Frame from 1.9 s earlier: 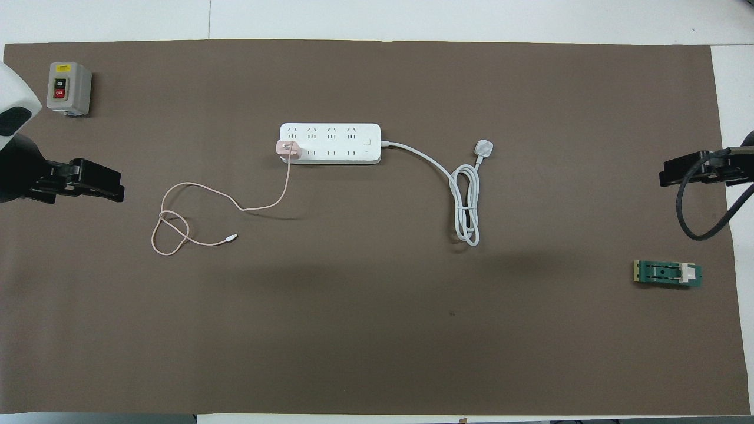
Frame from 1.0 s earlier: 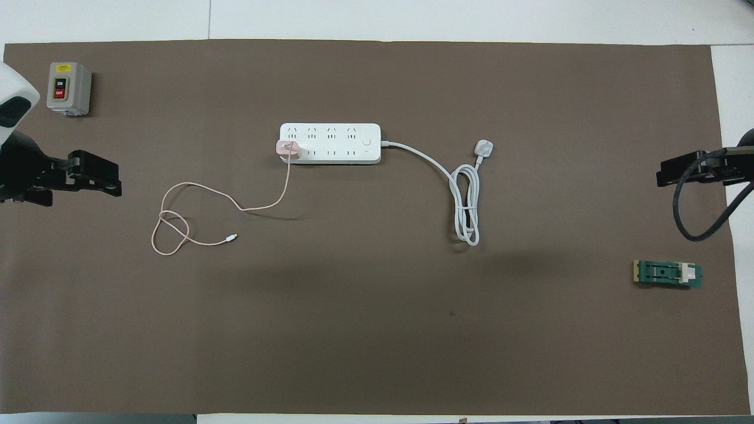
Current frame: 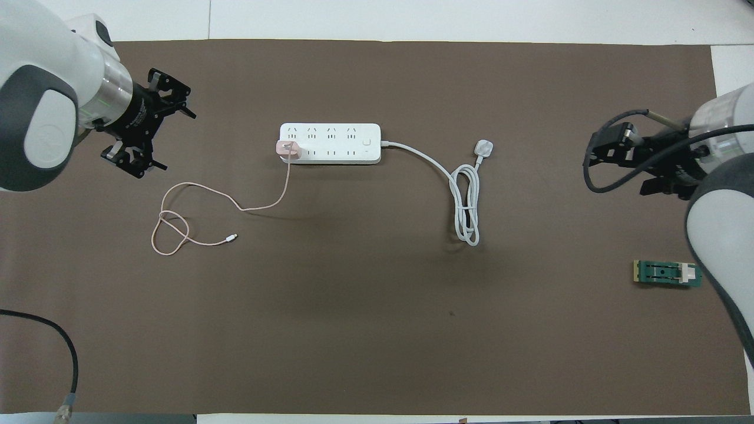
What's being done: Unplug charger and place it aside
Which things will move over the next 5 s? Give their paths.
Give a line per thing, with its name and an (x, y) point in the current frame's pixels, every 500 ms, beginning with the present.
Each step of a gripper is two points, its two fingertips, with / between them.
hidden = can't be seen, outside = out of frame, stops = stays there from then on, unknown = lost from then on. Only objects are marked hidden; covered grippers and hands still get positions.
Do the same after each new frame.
robot's left gripper: (186, 117)/(158, 164) (255, 112)/(248, 154) (268, 120)/(266, 160) (277, 126)/(277, 167) (283, 130)/(284, 170) (281, 135)/(282, 165) (283, 138)/(283, 161) (285, 133)/(285, 161) (287, 136)/(286, 157) stops
robot's right gripper: (647, 185)/(593, 161) (507, 187)/(487, 137) (414, 187)/(406, 141) (386, 168)/(385, 125) (389, 171)/(385, 129) (377, 166)/(373, 126) (374, 160)/(370, 120) stops

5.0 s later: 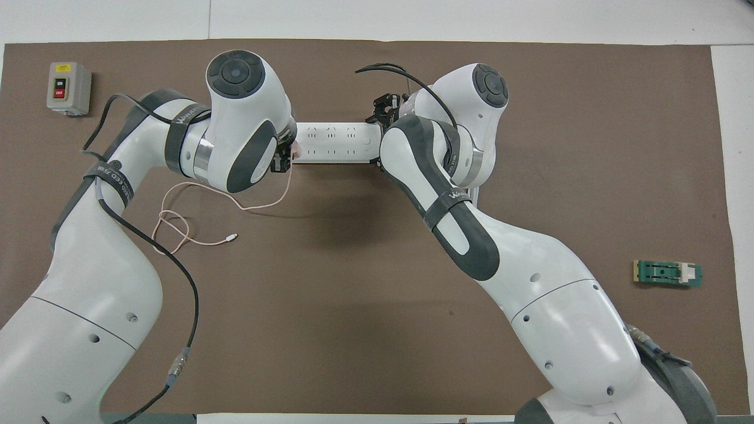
pink charger with cable: (289, 148) (281, 142) (274, 136) (203, 140) (99, 150) (117, 186) (147, 206) (176, 208) (202, 222) (218, 231) (218, 231)
robot's left gripper: (287, 142)/(287, 155) (279, 135)/(278, 149) (273, 129)/(269, 143) (214, 136)/(201, 148) (102, 143)/(83, 152) (87, 188)/(67, 193) (161, 196)/(144, 201) (175, 197)/(147, 205) (150, 188)/(99, 204) (83, 174)/(20, 188) (47, 195)/outside
robot's right gripper: (373, 159)/(369, 123) (373, 159)/(369, 122) (373, 159)/(369, 122) (373, 159)/(370, 122) (373, 158)/(370, 122) (373, 158)/(370, 118) (367, 134)/(365, 90) (383, 132)/(375, 87) (471, 129)/(441, 87) (576, 132)/(523, 106) (666, 154)/(603, 138)

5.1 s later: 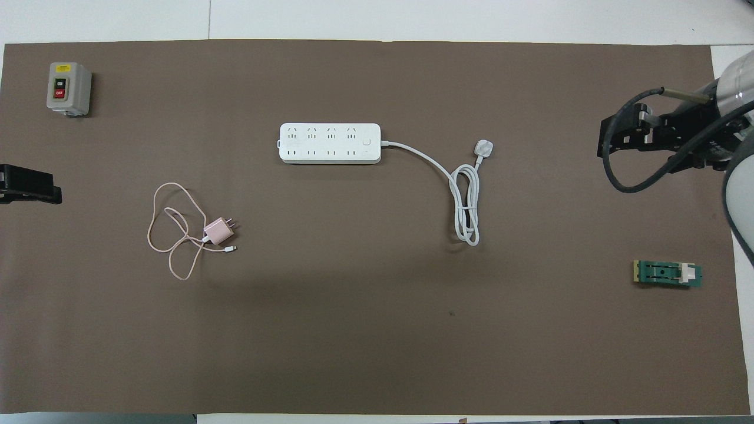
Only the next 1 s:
robot's left gripper: (52, 195)/outside (68, 194)/outside (72, 200)/(4, 204)
robot's right gripper: (668, 166)/(603, 151) (667, 185)/(601, 171) (671, 191)/(605, 178)

